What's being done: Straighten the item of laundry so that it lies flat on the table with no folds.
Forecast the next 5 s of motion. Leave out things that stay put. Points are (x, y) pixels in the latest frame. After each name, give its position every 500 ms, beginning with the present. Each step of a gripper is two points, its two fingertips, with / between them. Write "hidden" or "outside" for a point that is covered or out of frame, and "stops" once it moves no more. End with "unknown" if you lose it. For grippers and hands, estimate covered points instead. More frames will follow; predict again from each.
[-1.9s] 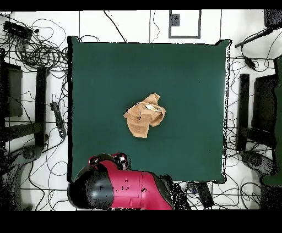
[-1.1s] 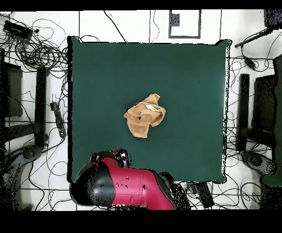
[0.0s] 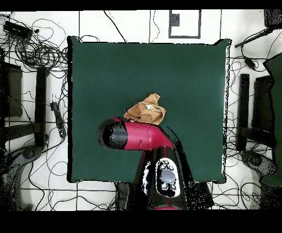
tan towel: (145, 116) (145, 116) (145, 116) (145, 116) (147, 117) (152, 118) stops
gripper: (120, 123)/(129, 122) (124, 120)/(132, 120) (128, 122)/(136, 122) (128, 122)/(136, 121) (131, 119)/(140, 119) (152, 120)/(160, 121) (153, 121)/(161, 122) (151, 121)/(159, 122) (137, 123)/(146, 124) (131, 126)/(141, 126) (149, 126)/(158, 128)

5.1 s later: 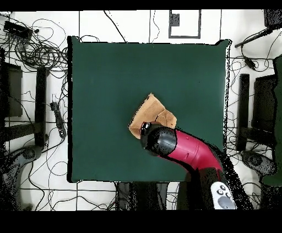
gripper: (150, 126)/(159, 128) (150, 128)/(158, 130) (148, 131)/(156, 133) (148, 132)/(156, 133) (149, 134)/(157, 135) (147, 130)/(156, 131) (148, 125)/(157, 125) (149, 123)/(159, 123) (151, 123)/(160, 123) (148, 124)/(157, 123) (145, 123)/(154, 122)

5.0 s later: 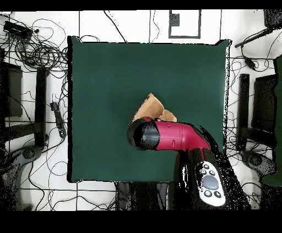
gripper: (144, 123)/(153, 122) (144, 126)/(153, 124) (144, 126)/(152, 123) (143, 125)/(151, 122) (144, 124)/(152, 121) (149, 123)/(158, 120) (160, 120)/(169, 118) (160, 120)/(169, 118) (158, 119)/(166, 116) (149, 119)/(158, 116) (148, 118)/(156, 115)

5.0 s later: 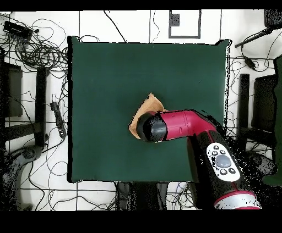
gripper: (148, 118)/(156, 115) (147, 118)/(156, 115) (150, 119)/(159, 116) (156, 119)/(164, 117) (154, 122)/(162, 120) (152, 122)/(160, 120) (150, 123)/(158, 120) (149, 122)/(157, 120) (148, 121)/(156, 119) (149, 121)/(156, 119) (151, 120)/(159, 118)

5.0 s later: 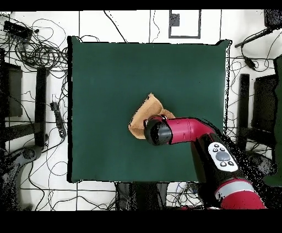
gripper: (151, 120)/(159, 118) (152, 119)/(161, 117) (154, 120)/(162, 117) (158, 120)/(166, 118) (159, 120)/(167, 118) (163, 119)/(163, 119) (162, 119)/(162, 119) (154, 121)/(162, 119) (147, 130)/(155, 127) (146, 137)/(154, 135) (146, 138)/(154, 135)

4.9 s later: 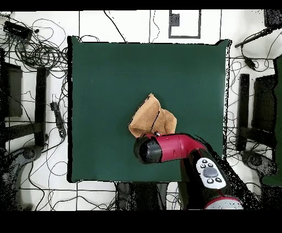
gripper: (146, 138)/(154, 135) (146, 138)/(154, 135) (146, 138)/(154, 135) (145, 141)/(152, 139) (145, 141)/(153, 139) (146, 141)/(154, 139) (146, 141)/(154, 139) (146, 141)/(154, 139) (147, 141)/(155, 138) (154, 134)/(163, 132) (160, 127)/(170, 127)

